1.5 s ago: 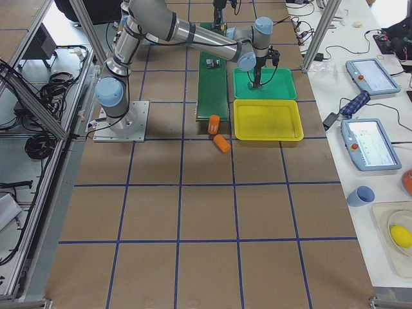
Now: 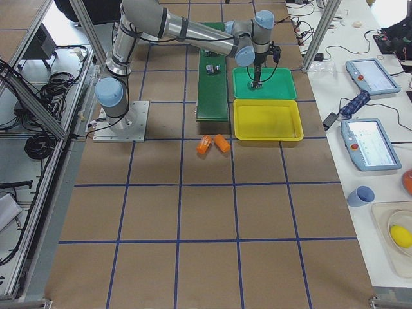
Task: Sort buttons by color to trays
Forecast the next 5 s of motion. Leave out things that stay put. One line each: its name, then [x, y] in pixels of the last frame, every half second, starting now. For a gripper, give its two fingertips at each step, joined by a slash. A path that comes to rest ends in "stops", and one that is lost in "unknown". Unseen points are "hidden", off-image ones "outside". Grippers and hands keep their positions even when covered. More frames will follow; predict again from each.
green push button: [213, 69] [213, 71] [213, 74] [213, 76] [213, 78] [213, 79] [214, 82] [224, 78] [238, 75] [246, 81] [253, 88]
yellow push button: [211, 52] [211, 53] [211, 55] hidden hidden hidden hidden hidden [211, 66] [211, 68] [211, 70]
robot's left gripper: outside/[227, 5] outside outside outside outside outside stops
robot's right gripper: [256, 73]/[256, 84] [250, 69]/[249, 80] [238, 70]/[237, 82] [226, 71]/[224, 83] [215, 71]/[213, 83] [212, 73]/[210, 85] [210, 79]/[209, 87] [220, 75]/[220, 81] [243, 74]/[243, 79] [254, 83]/[254, 88] [254, 81]/[255, 91]

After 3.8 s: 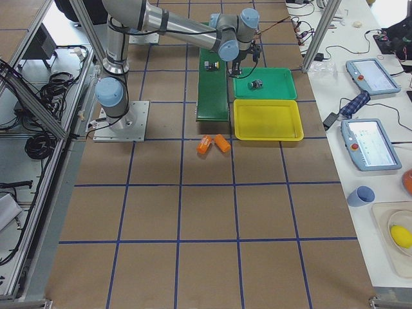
green push button: [235, 72] [243, 79] [250, 85] [256, 89] [256, 89] [256, 89] [256, 89] [256, 89] [256, 89] [256, 89] hidden
yellow push button: [211, 66] [211, 68] [211, 69] [211, 72] [211, 74] [211, 76] [211, 78] [212, 80] [220, 78] [232, 82] [247, 102]
robot's right gripper: [234, 72]/[233, 78] [253, 79]/[253, 85] [255, 84]/[255, 91] [247, 73]/[247, 84] [221, 70]/[220, 81] [210, 68]/[209, 81] [208, 72]/[207, 84] [210, 78]/[209, 87] [215, 79]/[214, 84] [234, 79]/[234, 84] [251, 103]/[251, 108]

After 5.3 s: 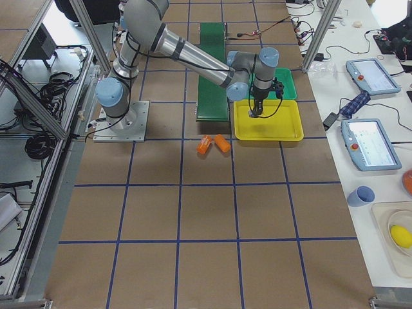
yellow push button: [256, 113] [256, 120] stops
yellow push button: hidden [215, 71] [215, 72] [215, 74] [216, 76] [216, 78] [216, 80] [230, 87] [244, 95] [253, 101] [253, 106]
robot's right gripper: [255, 111]/[256, 117] [254, 103]/[255, 115] [233, 69]/[233, 82] [218, 63]/[218, 75] [213, 70]/[214, 81] [212, 74]/[213, 85] [212, 79]/[212, 85] [224, 76]/[225, 81] [245, 89]/[245, 94] [250, 101]/[251, 107] [250, 94]/[251, 107]

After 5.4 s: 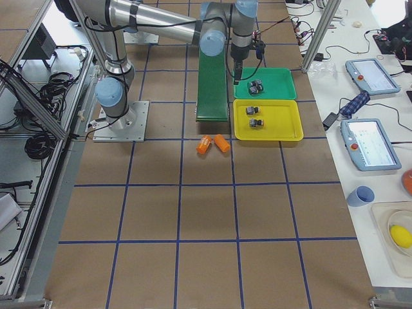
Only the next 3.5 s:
robot's right gripper: [237, 73]/[237, 85] [210, 42]/[210, 54] [196, 39]/[196, 51] [193, 46]/[192, 58] [197, 49]/[195, 61] [201, 44]/[199, 56] stops

